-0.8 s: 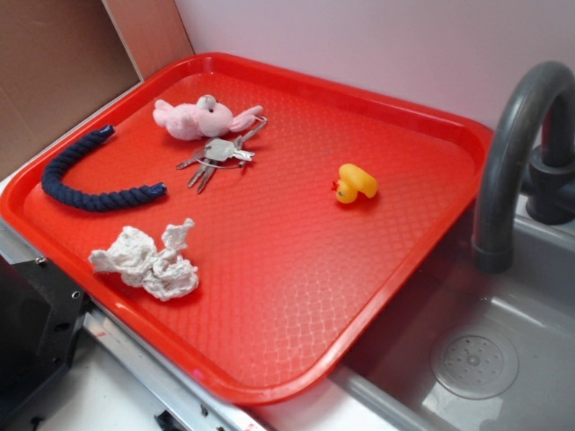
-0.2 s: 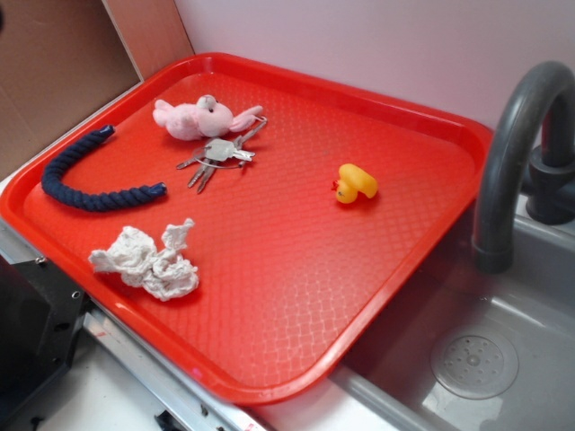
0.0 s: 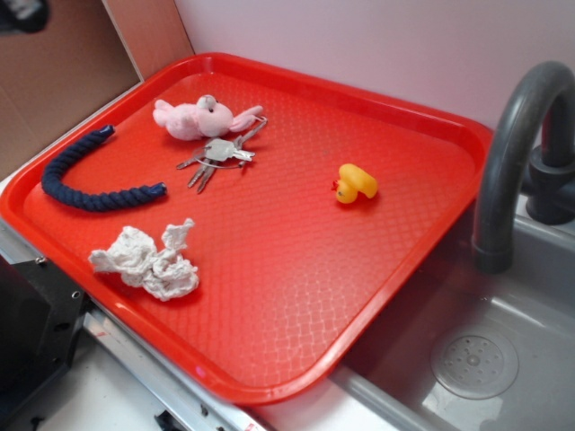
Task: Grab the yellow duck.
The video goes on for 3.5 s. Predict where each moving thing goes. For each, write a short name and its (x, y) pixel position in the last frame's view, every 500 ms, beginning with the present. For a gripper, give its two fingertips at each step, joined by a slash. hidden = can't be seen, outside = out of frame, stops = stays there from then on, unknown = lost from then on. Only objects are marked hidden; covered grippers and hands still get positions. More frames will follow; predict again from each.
robot's right gripper: outside/(44, 29) (110, 77)/(188, 54) (222, 123)/(300, 96) (300, 162)/(376, 141) (332, 186)/(406, 169) (331, 193)/(405, 180) (340, 198)/(404, 188) (335, 189)/(385, 184)

